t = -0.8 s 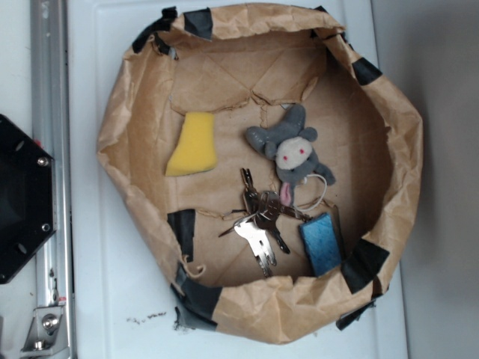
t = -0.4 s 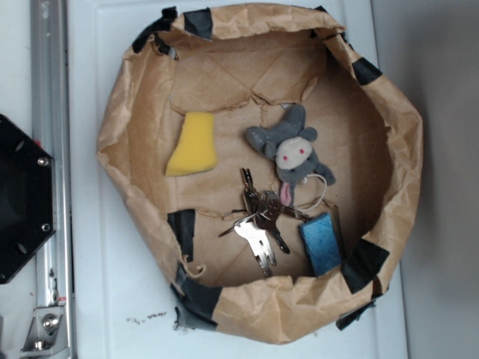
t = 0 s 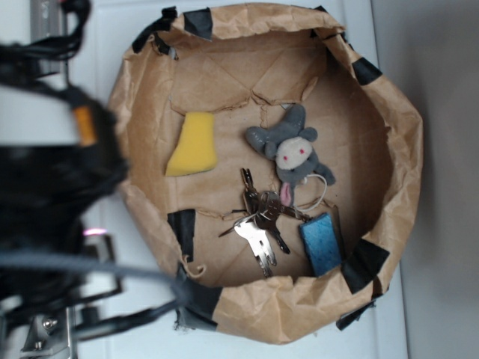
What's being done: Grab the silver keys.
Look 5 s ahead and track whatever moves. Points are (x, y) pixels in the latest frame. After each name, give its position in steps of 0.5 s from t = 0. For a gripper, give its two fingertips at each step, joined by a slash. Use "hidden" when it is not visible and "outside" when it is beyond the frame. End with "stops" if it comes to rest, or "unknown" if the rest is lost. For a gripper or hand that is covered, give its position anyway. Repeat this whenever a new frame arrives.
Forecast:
bunch of silver keys: (260, 220) (260, 220) (260, 220) (260, 220) (260, 220) (260, 220) hidden hidden hidden hidden (260, 129)
robot's right gripper: (74, 143)/(96, 257) (169, 103)/(206, 191) (181, 111)/(212, 196) (183, 110)/(215, 195) (207, 132)/(242, 202) (217, 179)/(253, 244) (233, 202)/(270, 265) (233, 209)/(259, 253) (249, 213)/(260, 231) (270, 101)/(286, 119) (237, 94)/(251, 115)

